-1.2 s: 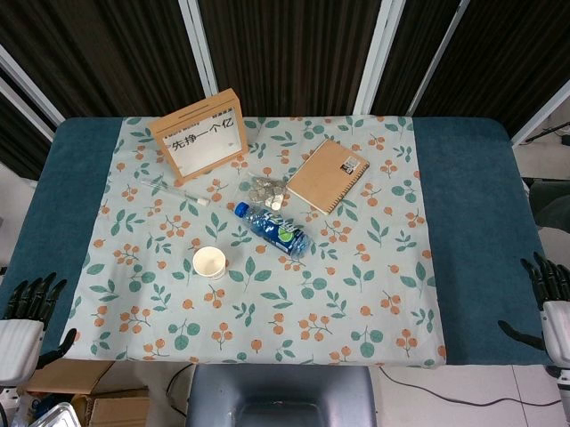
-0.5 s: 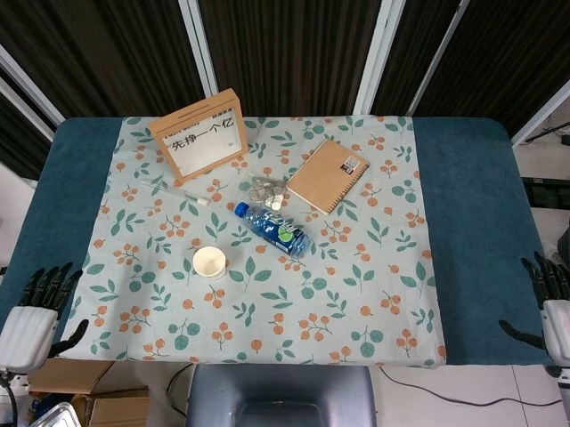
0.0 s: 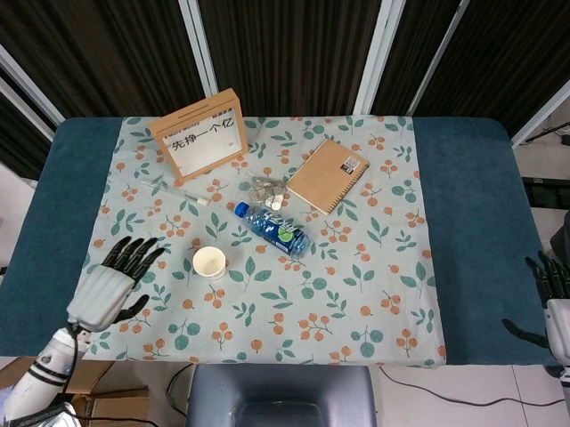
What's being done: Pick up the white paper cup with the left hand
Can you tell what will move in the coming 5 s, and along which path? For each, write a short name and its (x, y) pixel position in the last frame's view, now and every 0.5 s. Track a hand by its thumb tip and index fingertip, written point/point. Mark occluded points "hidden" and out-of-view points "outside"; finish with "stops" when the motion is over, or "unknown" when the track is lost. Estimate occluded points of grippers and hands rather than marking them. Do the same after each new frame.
white paper cup: (209, 263) (209, 263) hidden (210, 264) (215, 265) (226, 268) (231, 272) (227, 275) stops
left robot hand: (147, 296)/(164, 249) (200, 289)/(226, 249) (220, 281)/(242, 246) (215, 278)/(232, 248) (214, 278)/(229, 252) (222, 279)/(234, 253) (225, 282)/(233, 254) (217, 288)/(226, 250) (216, 290)/(234, 250) (228, 292)/(254, 255) (233, 289)/(253, 256)
right robot hand: (503, 320)/(526, 258) (506, 322)/(531, 261) (509, 322)/(533, 262) (513, 322)/(539, 261) (514, 321)/(541, 261) (511, 321)/(538, 260) stops

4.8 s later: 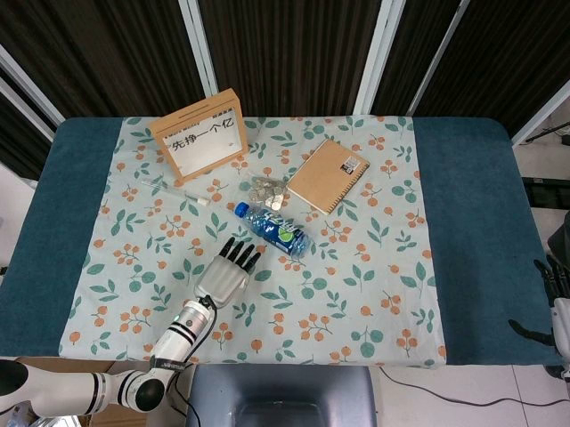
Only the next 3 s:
white paper cup: (227, 275) (225, 274) (234, 271) (239, 269) (227, 269) (223, 276) (223, 276)
left robot hand: (235, 290)/(259, 254) (229, 288)/(245, 261) (238, 284)/(251, 258) (245, 279)/(251, 249) (232, 278)/(233, 241) (216, 281)/(216, 234) (153, 293)/(165, 248)

